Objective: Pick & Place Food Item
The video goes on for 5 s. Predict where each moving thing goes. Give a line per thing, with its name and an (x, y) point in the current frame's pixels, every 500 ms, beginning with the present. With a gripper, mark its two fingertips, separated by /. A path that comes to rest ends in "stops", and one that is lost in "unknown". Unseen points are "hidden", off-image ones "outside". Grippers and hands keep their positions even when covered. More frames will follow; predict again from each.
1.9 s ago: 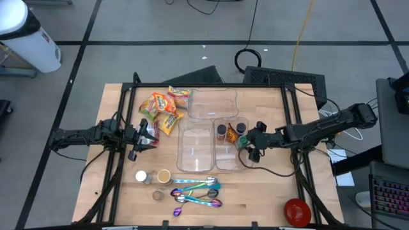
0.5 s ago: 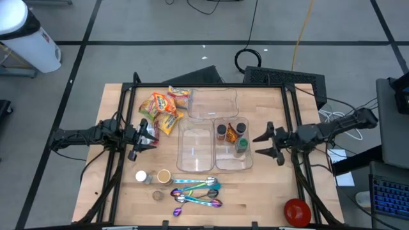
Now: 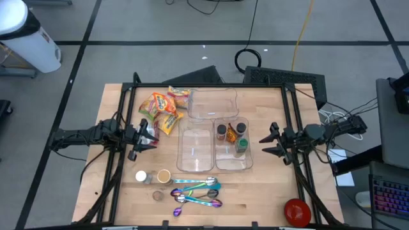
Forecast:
robot's left gripper: (158, 141)/(156, 147) (158, 141)/(156, 147) (158, 141)/(156, 147) (158, 141)/(156, 147) (158, 140)/(156, 146) (148, 134)/(145, 141) (150, 144)/(145, 150) (164, 151)/(159, 157) (178, 153)/(177, 164) (162, 173)/(165, 186) (165, 170)/(168, 184)

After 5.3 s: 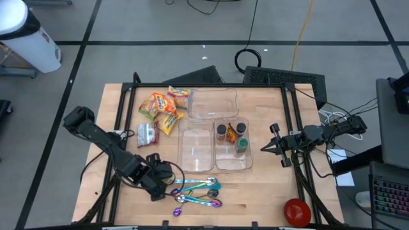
spice jar with tan lid: hidden hidden hidden hidden (166, 180) (153, 188) hidden hidden hidden (153, 188) hidden
small round translucent container: hidden hidden hidden (158, 195) (158, 195) (155, 201) (156, 202) (156, 203) (156, 204) (156, 204) hidden
robot's left gripper: (165, 172)/(168, 186) (172, 173)/(173, 188) (170, 176)/(172, 191) (170, 177)/(172, 191) (162, 174)/(167, 187) (163, 172)/(168, 184) (160, 181)/(164, 194) (163, 184)/(166, 197) (169, 175)/(170, 189) (165, 175)/(167, 188) (160, 179)/(163, 193)

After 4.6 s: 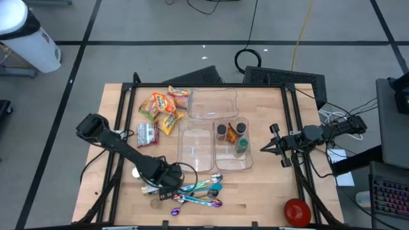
spice jar with tan lid: (153, 188) hidden hidden hidden hidden hidden hidden (229, 157) (229, 158) (229, 157) (227, 154)
robot's left gripper: (166, 173)/(168, 186) (159, 181)/(162, 194) (158, 182)/(161, 195) (160, 181)/(162, 194) (160, 181)/(162, 193) (170, 176)/(171, 189) (208, 145)/(211, 161) (238, 138)/(240, 154) (239, 144)/(239, 160) (235, 147)/(235, 163) (231, 145)/(233, 160)
robot's right gripper: (261, 150)/(261, 150) (261, 150)/(261, 150) (261, 150)/(261, 150) (261, 151)/(260, 150) (261, 150)/(260, 150) (261, 150)/(260, 150) (261, 149)/(261, 149) (258, 152)/(257, 150) (237, 166)/(235, 150) (228, 169)/(226, 153) (229, 168)/(227, 153)

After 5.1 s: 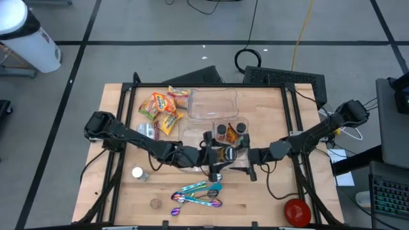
robot's left gripper: (231, 144)/(234, 159) (236, 147)/(237, 164) (240, 146)/(240, 162) (239, 149)/(239, 166) (238, 152)/(238, 170) (229, 148)/(231, 168) (231, 147)/(232, 165) (227, 145)/(229, 162) (226, 148)/(228, 165) (227, 142)/(230, 158) (228, 139)/(230, 156)

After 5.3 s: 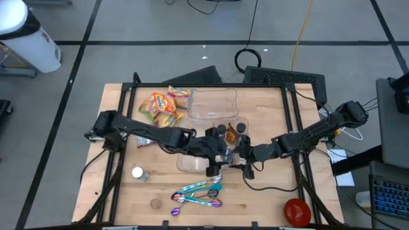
spice jar with tan lid: (227, 156) (227, 156) (232, 154) (237, 152) (242, 151) (235, 146) (223, 144) (223, 149) (220, 153) (220, 150) (221, 147)
robot's left gripper: (228, 145)/(229, 161) (229, 147)/(230, 162) (230, 150)/(230, 162) (224, 139)/(227, 153) (240, 140)/(241, 156) (225, 135)/(225, 149) (214, 136)/(213, 150) (215, 140)/(214, 155) (215, 141)/(213, 155) (213, 136)/(213, 151) (214, 137)/(213, 151)
robot's right gripper: (229, 166)/(229, 154) (229, 166)/(229, 154) (230, 166)/(230, 154) (243, 163)/(242, 151) (249, 161)/(248, 149) (249, 160)/(248, 148) (241, 156)/(240, 143) (240, 163)/(236, 144) (229, 161)/(229, 141) (230, 164)/(229, 143) (230, 157)/(230, 138)

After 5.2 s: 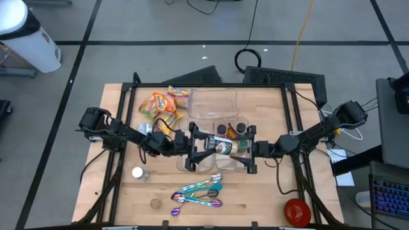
spice jar with tan lid: (221, 146) (223, 145) (228, 140) (229, 144) (229, 142) (235, 151) (245, 157) (237, 155) (230, 153) (227, 152) (227, 151)
robot's left gripper: (214, 137)/(213, 151) (216, 137)/(216, 156) (215, 146)/(214, 163) stops
robot's right gripper: (230, 155)/(230, 140) (231, 156)/(230, 142) (237, 148)/(237, 135) (238, 150)/(237, 138) (238, 147)/(237, 135) (245, 156)/(244, 144) (259, 160)/(256, 148) (244, 154)/(240, 143) (242, 150)/(237, 140) (234, 150)/(231, 138) (227, 152)/(223, 141)

